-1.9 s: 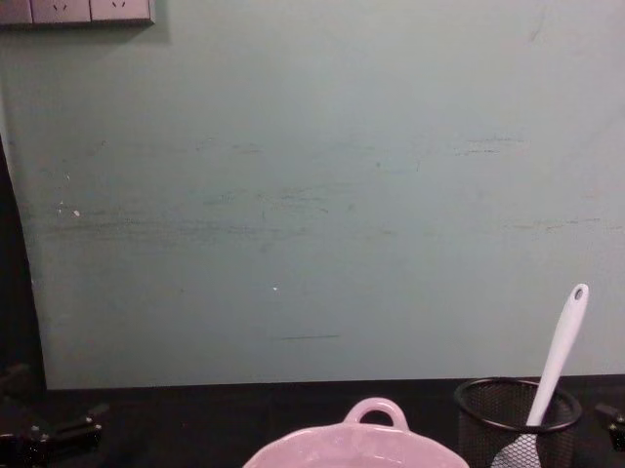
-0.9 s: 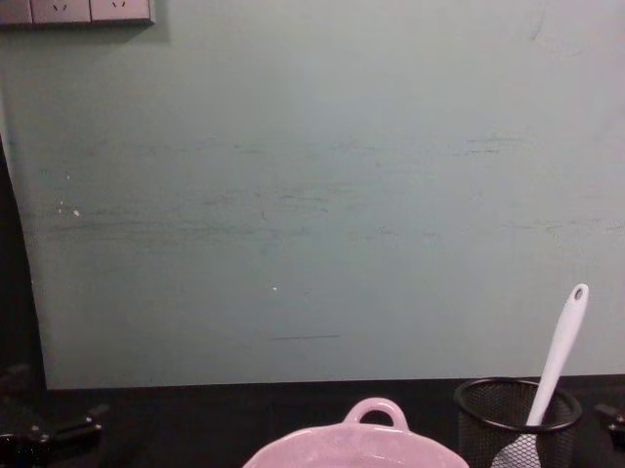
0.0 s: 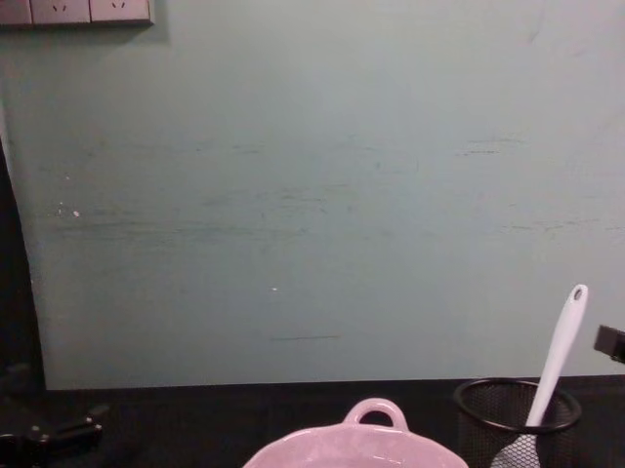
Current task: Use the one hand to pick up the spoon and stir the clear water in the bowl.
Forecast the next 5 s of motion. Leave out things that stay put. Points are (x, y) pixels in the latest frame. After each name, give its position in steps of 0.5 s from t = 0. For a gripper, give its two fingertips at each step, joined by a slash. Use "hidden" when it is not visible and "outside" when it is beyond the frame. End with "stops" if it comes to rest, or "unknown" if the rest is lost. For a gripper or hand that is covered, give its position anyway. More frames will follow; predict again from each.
white silicone spatula: (538, 410) (538, 410) (538, 410) (535, 408) (530, 381) (527, 323) (525, 301) (522, 280) (478, 251) (374, 342) (321, 398)
robot's right gripper: (603, 339)/outside (553, 296)/(605, 330) (545, 294)/(583, 325) (559, 300)/(574, 312) (558, 272)/(565, 276) (530, 210)/(538, 211) (517, 150)/(525, 151) (518, 156)/(526, 157) (480, 135)/(488, 136) (334, 218)/(342, 217) (308, 292)/(317, 290)

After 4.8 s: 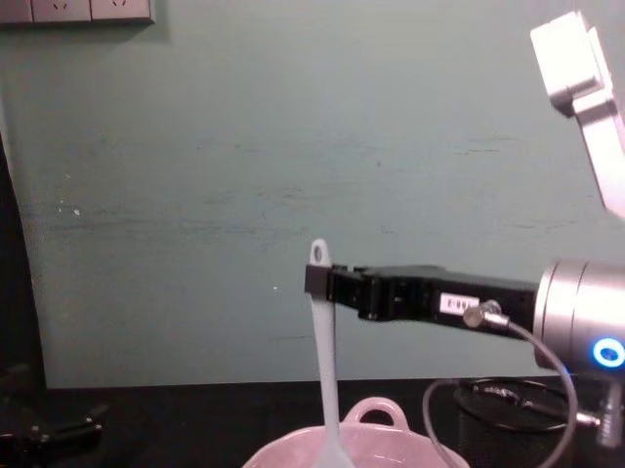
white silicone spatula: (330, 394) (307, 403) (337, 402) (383, 401) (360, 412) (305, 407) (347, 399) (386, 400) (340, 405) (300, 400) (345, 399)
robot's right gripper: (313, 276)/(322, 275) (290, 288)/(298, 286) (310, 284)/(318, 283) (390, 284)/(398, 283) (353, 290)/(361, 288) (289, 286)/(298, 285) (341, 272)/(349, 271) (381, 280)/(389, 279) (318, 288)/(326, 287) (284, 277)/(293, 276) (345, 270)/(353, 269)

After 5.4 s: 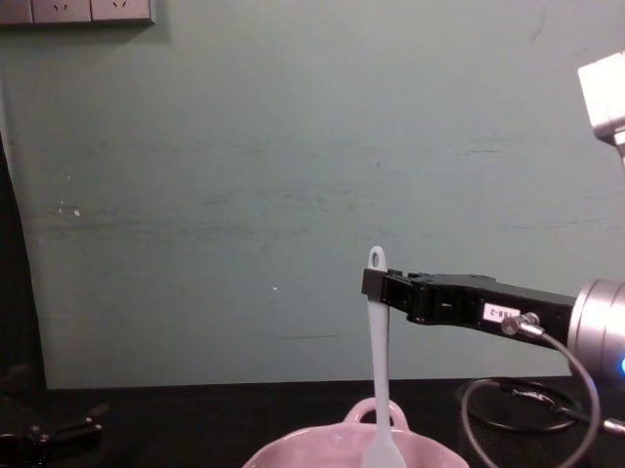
white silicone spatula: (382, 398) (368, 393) (355, 389) (339, 389) (320, 395) (301, 401) (328, 402) (366, 402) (363, 408) (309, 406) (300, 393)
robot's right gripper: (370, 279)/(379, 278) (323, 287)/(332, 286) (284, 279)/(293, 278) (366, 268)/(374, 267) (374, 279)/(382, 278) (296, 287)/(305, 285) (298, 270)/(306, 270) (376, 267)/(384, 267) (361, 291)/(369, 290) (274, 288)/(283, 287) (293, 267)/(301, 266)

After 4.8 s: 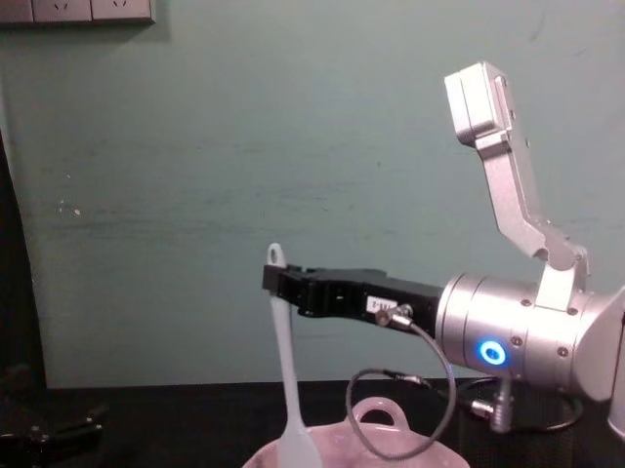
white silicone spatula: (290, 388) (314, 399) (338, 411) (321, 407) (300, 393) (356, 366) (370, 269) (401, 173) (486, 195) (502, 279) (519, 331)
robot's right gripper: (271, 275)/(280, 274) (341, 263)/(349, 262) (361, 282)/(369, 281) (272, 292)/(281, 290) (272, 278)/(281, 277) (340, 272)/(348, 271) (347, 200)/(356, 199) (388, 57)/(397, 57) (473, 77)/(482, 77) (494, 164)/(503, 164) (527, 213)/(535, 215)

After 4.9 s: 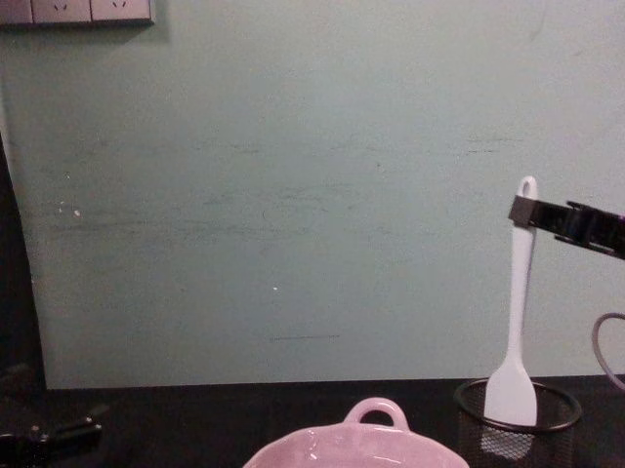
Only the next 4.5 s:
white silicone spatula: (517, 325) (528, 356) (531, 383) (527, 401) (531, 411) stops
robot's right gripper: (518, 206)/(526, 208) (552, 244)/(559, 248) (551, 271)/(558, 275) (545, 291)/(551, 296) (544, 295)/(564, 310) (565, 302)/(610, 333) outside outside (587, 393)/outside (590, 390)/outside

